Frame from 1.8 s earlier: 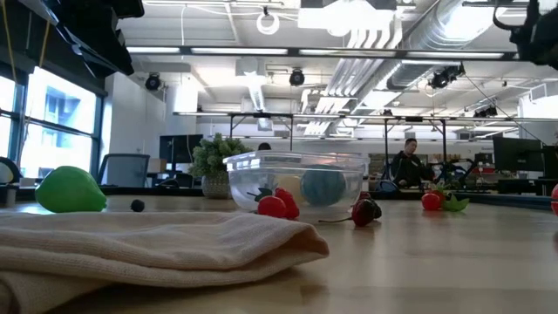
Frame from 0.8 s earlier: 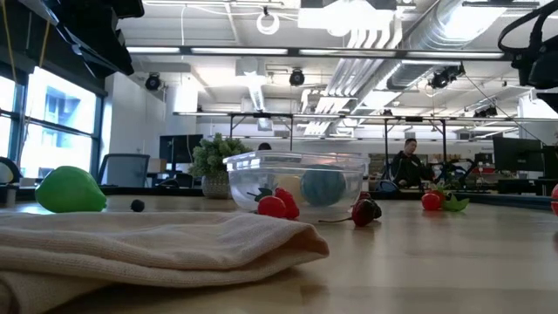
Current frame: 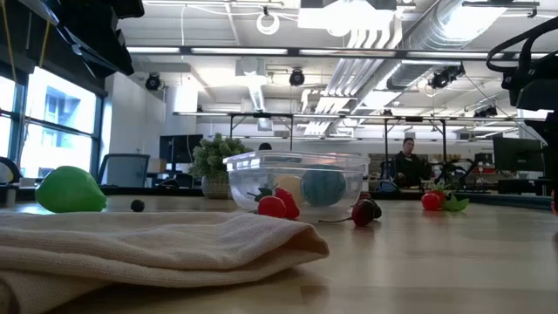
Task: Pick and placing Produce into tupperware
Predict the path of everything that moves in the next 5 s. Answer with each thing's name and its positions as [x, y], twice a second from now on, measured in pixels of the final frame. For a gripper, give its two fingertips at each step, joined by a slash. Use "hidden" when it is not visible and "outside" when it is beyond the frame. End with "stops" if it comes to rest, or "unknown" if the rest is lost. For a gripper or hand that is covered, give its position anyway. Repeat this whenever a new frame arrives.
red round fruit: [556, 200] [556, 200] [556, 201] [556, 199] [486, 117] [360, 54] [284, 104] [281, 161] [288, 180] [288, 186] [286, 187]
robot's right gripper: outside outside outside outside [495, 144]/[523, 151] [340, 32]/[360, 43] [266, 116]/[283, 125] [273, 165]/[289, 169] [278, 178]/[292, 179] [274, 185]/[290, 184] [273, 175]/[291, 175]

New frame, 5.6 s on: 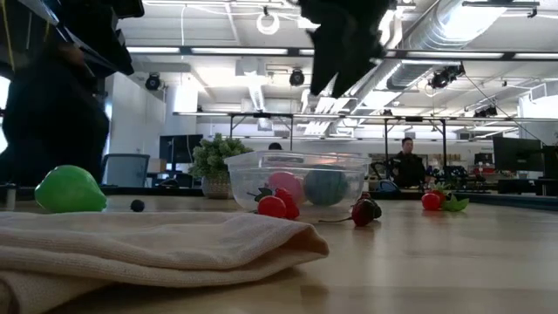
robot's right gripper: [316, 97]/[335, 100] [356, 89]/[380, 89] [392, 143]/[420, 148] [368, 145]/[384, 146] [358, 158]/[368, 160] [365, 190]/[370, 188] [364, 193]/[367, 191] [362, 205]/[364, 202] [361, 204]/[362, 202] [361, 203]/[362, 203] [360, 195]/[361, 195]

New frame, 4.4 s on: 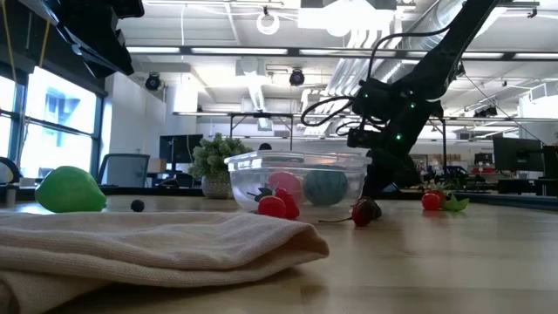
clear plastic container: [298, 183] [298, 183] [298, 183] [298, 183] [300, 180] [303, 177] [308, 182] stops
small dark red berry: [364, 198] [364, 194] [357, 147] [330, 117] [320, 135] [313, 163] hidden hidden hidden hidden hidden
robot's right gripper: [361, 203]/[362, 203] [361, 201]/[362, 200] [354, 150]/[355, 151] [328, 110]/[328, 113] [308, 145]/[309, 148] [310, 173]/[310, 174] [311, 175]/[311, 176] [311, 175]/[311, 176] [287, 144]/[285, 147] [281, 175]/[278, 176] [271, 164]/[267, 167]

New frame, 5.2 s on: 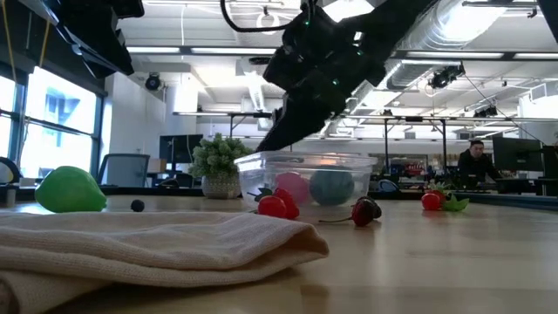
robot's right gripper: [264, 155]/[261, 157] [273, 130]/[271, 133] [326, 149]/[326, 152] [337, 165]/[337, 167] [339, 177]/[340, 178] [333, 192]/[333, 192] [329, 191]/[328, 190] [326, 197]/[324, 196] [323, 194]/[322, 193] [319, 191]/[319, 190] [315, 185]/[317, 184]

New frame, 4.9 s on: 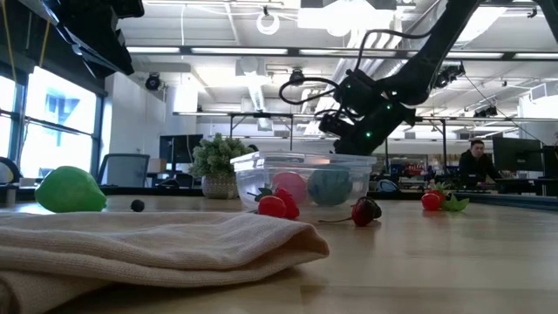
small light green fruit: hidden [314, 168] [307, 116] [305, 145] [308, 154] [310, 161] [310, 166] [310, 171] stops
robot's right gripper: [316, 187]/[318, 185] [311, 162]/[314, 161] [313, 119]/[313, 122] [316, 144]/[315, 147] [316, 158]/[315, 160] [318, 161]/[317, 162] [316, 159]/[315, 161] [317, 113]/[318, 115] [344, 137]/[348, 140] [338, 178]/[340, 178] [336, 193]/[337, 192]

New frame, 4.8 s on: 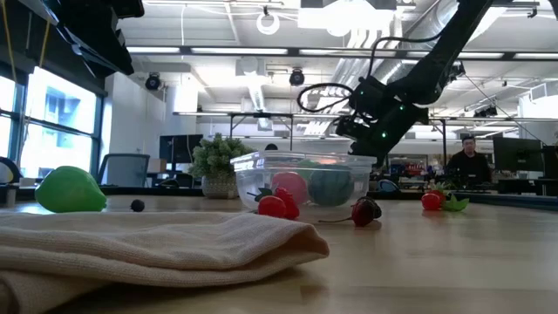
small pink fruit: hidden hidden hidden hidden hidden hidden hidden [310, 99] [295, 118] [289, 141] [285, 164]
robot's right gripper: [336, 188]/[337, 187] [332, 195]/[333, 194] [329, 195]/[330, 193] [327, 193]/[329, 192] [329, 194]/[330, 194] [326, 192]/[327, 191] [323, 177]/[324, 177] [315, 104]/[316, 107] [302, 110]/[301, 114] [280, 155]/[280, 157] [277, 171]/[276, 172]

